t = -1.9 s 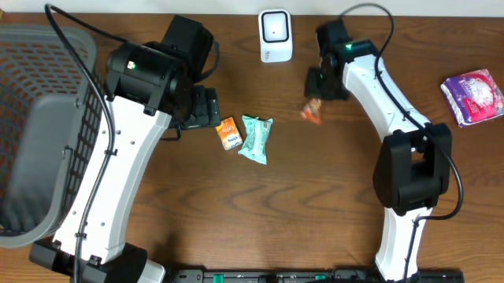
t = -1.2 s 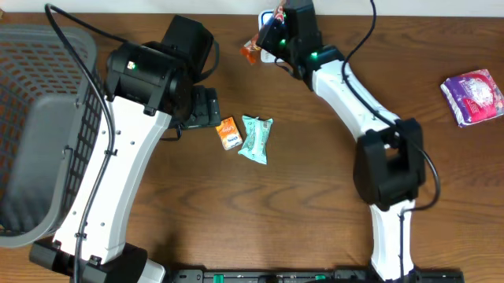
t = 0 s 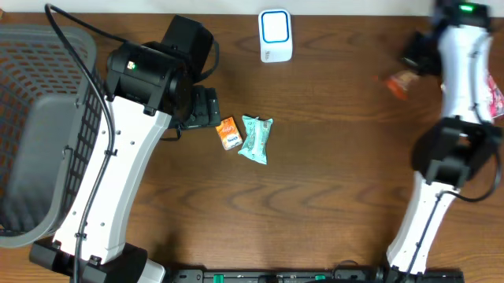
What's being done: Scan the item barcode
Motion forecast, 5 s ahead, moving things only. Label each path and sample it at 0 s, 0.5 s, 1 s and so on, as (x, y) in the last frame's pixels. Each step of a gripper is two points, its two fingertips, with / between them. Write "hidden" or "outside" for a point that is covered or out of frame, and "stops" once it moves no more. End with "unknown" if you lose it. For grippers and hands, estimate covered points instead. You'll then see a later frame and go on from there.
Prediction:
red candy bar: (417, 71) (434, 117) (433, 117) (436, 114) (444, 109) (461, 113) stops
teal packet: (256, 139) (256, 139) (256, 139) (256, 139) (256, 139) (256, 139) (256, 139) (256, 139) (256, 139) (259, 141) (271, 145)
robot's right gripper: (412, 69)/(416, 72) (449, 89)/(481, 113) (428, 91)/(432, 93) (429, 124)/(429, 124) (442, 111)/(443, 111) (468, 117)/(468, 117) (418, 83)/(424, 90) (305, 103)/(337, 114) (253, 132)/(281, 130) (260, 152)/(281, 150) (311, 134)/(335, 132)

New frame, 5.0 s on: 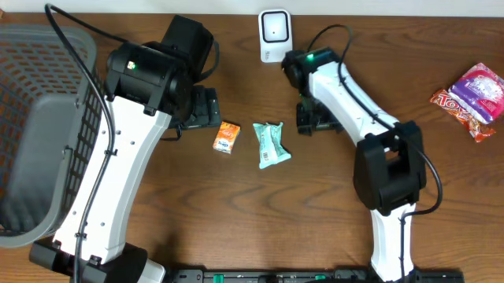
teal packet: (271, 145) (271, 145) (270, 145) (286, 145) (324, 137) (326, 145) (326, 139) (328, 137) (330, 136) (335, 136) (335, 144)
robot's right gripper: (311, 134)/(335, 132) (256, 129)/(279, 129) (257, 141)/(282, 143) (279, 147)/(280, 147) (337, 126)/(338, 126) (322, 145)/(337, 144) (277, 123)/(314, 119) (289, 123)/(322, 118) (298, 141)/(328, 130) (310, 140)/(335, 132) (329, 143)/(329, 142)

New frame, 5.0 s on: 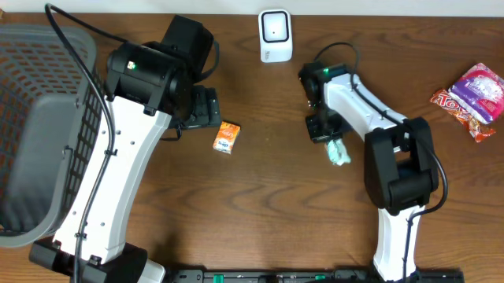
teal packet: (335, 144) (295, 126) (303, 147) (303, 149) (303, 149) (288, 122) (280, 34) (281, 26) hidden hidden hidden
robot's right gripper: (329, 143)/(329, 142) (291, 123)/(292, 123) (317, 138)/(326, 143) (307, 138)/(329, 140) (294, 147)/(321, 146) (294, 137)/(295, 137) (276, 37)/(278, 37) (281, 16)/(282, 17) (303, 29)/(305, 29) (447, 34)/(449, 35) outside

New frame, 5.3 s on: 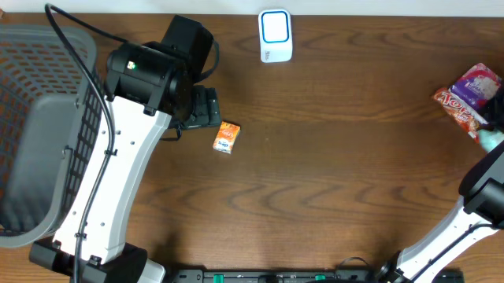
small orange packet: (226, 137) (226, 137) (226, 137) (226, 137) (226, 137) (226, 137) (226, 142) (231, 152) (258, 156) (268, 149) hidden
robot's right gripper: (498, 116)/outside (473, 74)/(500, 104) (350, 61)/(372, 79) (247, 102)/(273, 111) (226, 121)/(246, 126) (217, 140)/(234, 145) (229, 147)/(233, 148) (232, 160)/(232, 160) (262, 166)/(262, 166) (281, 144)/(281, 144) (301, 44)/(301, 44)

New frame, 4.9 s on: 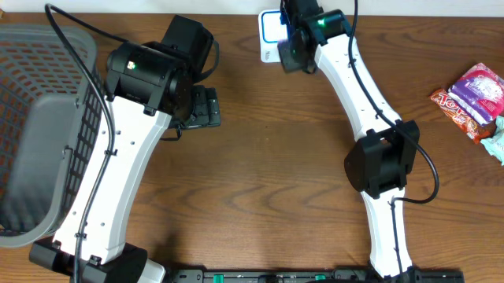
small orange packet: hidden hidden hidden (421, 72) (428, 74) (440, 75) (445, 76) stops
robot's right gripper: (296, 58)/(296, 58) (305, 16)/(305, 16) (295, 27)/(295, 27) (408, 67)/(408, 67) (442, 77)/(442, 77) (438, 86)/(470, 96) (475, 52)/outside (387, 129)/(431, 138) (362, 195)/(401, 200) (359, 202)/(396, 213) (363, 202)/(401, 214)

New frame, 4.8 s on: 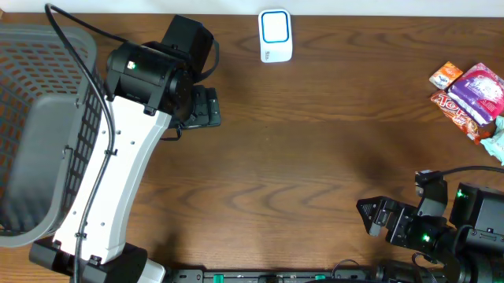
robot's right gripper: (359, 203)/(396, 215) (363, 189)/(400, 198) (345, 181)/(383, 167) (348, 178)/(390, 162) (340, 171)/(380, 154) (346, 167)/(387, 156) (357, 163)/(400, 158) (362, 161)/(405, 159) stops

